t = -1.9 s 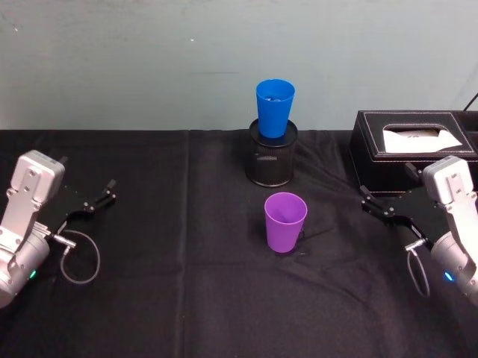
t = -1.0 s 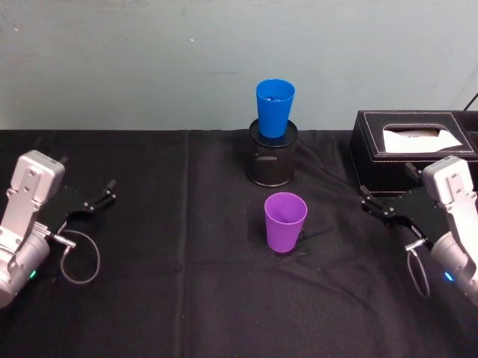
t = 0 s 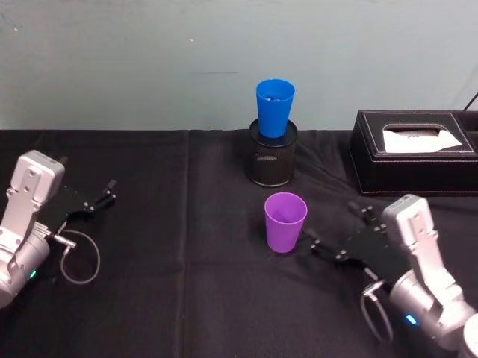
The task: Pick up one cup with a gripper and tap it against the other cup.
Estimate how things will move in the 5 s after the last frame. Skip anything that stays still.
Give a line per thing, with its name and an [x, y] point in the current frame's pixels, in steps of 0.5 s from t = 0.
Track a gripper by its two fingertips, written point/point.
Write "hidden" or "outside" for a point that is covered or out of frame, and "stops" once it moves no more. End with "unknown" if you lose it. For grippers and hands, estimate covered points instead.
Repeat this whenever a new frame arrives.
purple plastic cup: [285, 222] [284, 222] [284, 220] [292, 206] [302, 189] stops
robot's right gripper: [310, 233]/[349, 207] [262, 221]/[300, 199] [260, 217]/[294, 198] [263, 210]/[291, 194] [278, 180]/[308, 164] stops

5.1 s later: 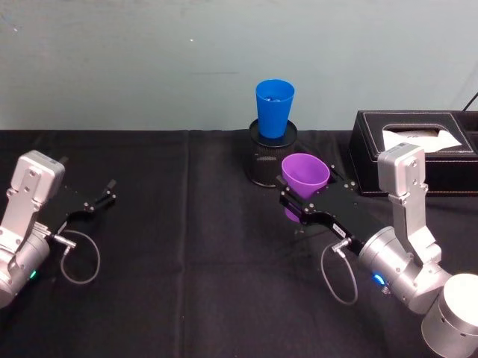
purple plastic cup: [303, 186] [303, 186] [303, 186] [303, 186] [303, 186] [303, 186] [303, 186] [303, 185] [298, 176] [287, 153] [282, 133]
robot's right gripper: [280, 180]/[310, 164] [280, 180]/[310, 164] [280, 180]/[310, 164] [280, 180]/[310, 164] [280, 180]/[310, 164] [280, 180]/[310, 164] [280, 180]/[310, 164] [280, 180]/[310, 164] [275, 170]/[306, 154] [265, 145]/[294, 133] [262, 122]/[291, 112]

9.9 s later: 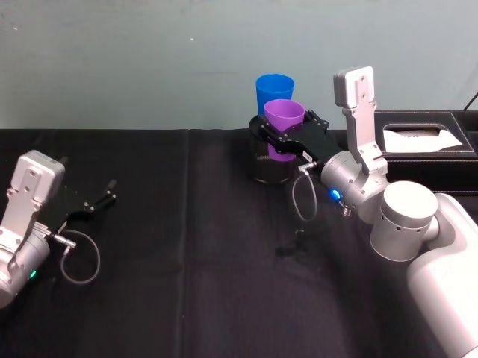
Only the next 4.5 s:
purple plastic cup: [284, 130] [284, 130] [284, 130] [284, 132] [283, 150] [281, 178] [279, 206] [278, 219] stops
robot's right gripper: [262, 119]/[291, 109] [262, 119]/[291, 109] [262, 119]/[291, 110] [262, 119]/[291, 109] [269, 138]/[298, 128] [265, 189]/[294, 174] [259, 208]/[286, 192] [253, 204]/[293, 184] [307, 160]/[352, 146] [342, 165]/[388, 154]

